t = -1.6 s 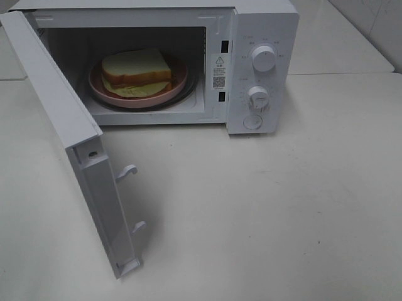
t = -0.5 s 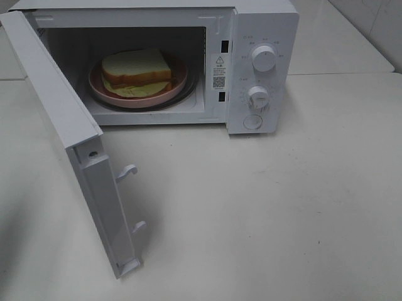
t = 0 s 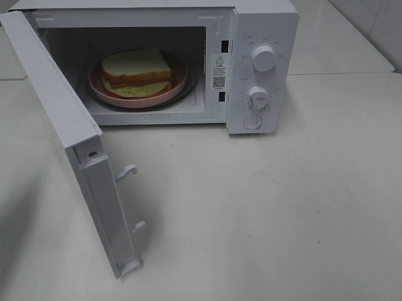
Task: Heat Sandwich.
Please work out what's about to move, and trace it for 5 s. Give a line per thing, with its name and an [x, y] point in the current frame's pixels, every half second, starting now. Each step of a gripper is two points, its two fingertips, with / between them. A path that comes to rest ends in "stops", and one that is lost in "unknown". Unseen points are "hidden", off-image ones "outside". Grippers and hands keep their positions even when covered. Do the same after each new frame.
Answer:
white microwave door: [68, 130] [68, 130] [68, 130] [116, 101] [126, 85] [127, 79] stops
left gripper: outside outside [26, 90]/[30, 97] [80, 75]/[83, 82] [133, 63]/[136, 69] [172, 54]/[175, 60] [199, 49]/[202, 55] [183, 68]/[188, 74] [167, 87]/[175, 92] [151, 106]/[161, 111] [72, 126]/[82, 130]

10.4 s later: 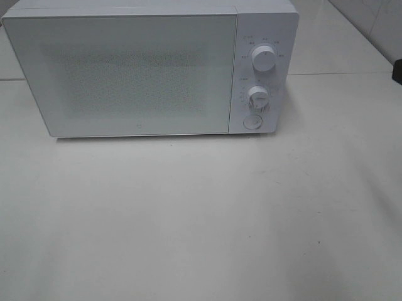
right gripper: [393, 75]/[396, 64] [349, 68]/[352, 59] [310, 82]/[315, 73] [285, 85]/[302, 80] [259, 89]/[289, 86] [233, 93]/[276, 93] [235, 96]/[275, 96] [247, 97]/[268, 97] [249, 94]/[266, 100] [251, 92]/[264, 103] [254, 90]/[262, 105]

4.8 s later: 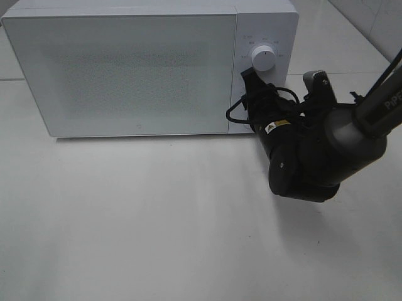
right gripper: [252, 90]/[263, 105] [257, 89]/[259, 105] [259, 88]/[255, 107] [255, 83]/[255, 113] [250, 79]/[255, 121] [235, 92]/[243, 113] [233, 119]/[242, 117] [252, 130]/[262, 120] outside outside outside

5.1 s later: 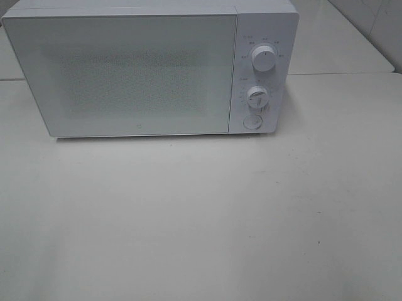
right gripper: outside outside outside outside outside outside outside outside [318, 51]/[322, 42] [284, 66]/[288, 59] [258, 82]/[262, 78]

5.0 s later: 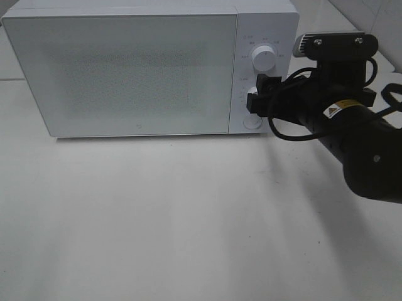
right gripper: [258, 82]/[262, 78] [242, 100]/[247, 96] [239, 103]/[244, 99] [241, 105]/[245, 102] [249, 110]/[251, 110] [257, 119]/[258, 123] [261, 124]/[263, 128] [256, 131]/[258, 135] [256, 124]/[257, 127] [252, 123]/[254, 127] [251, 122]/[253, 125]

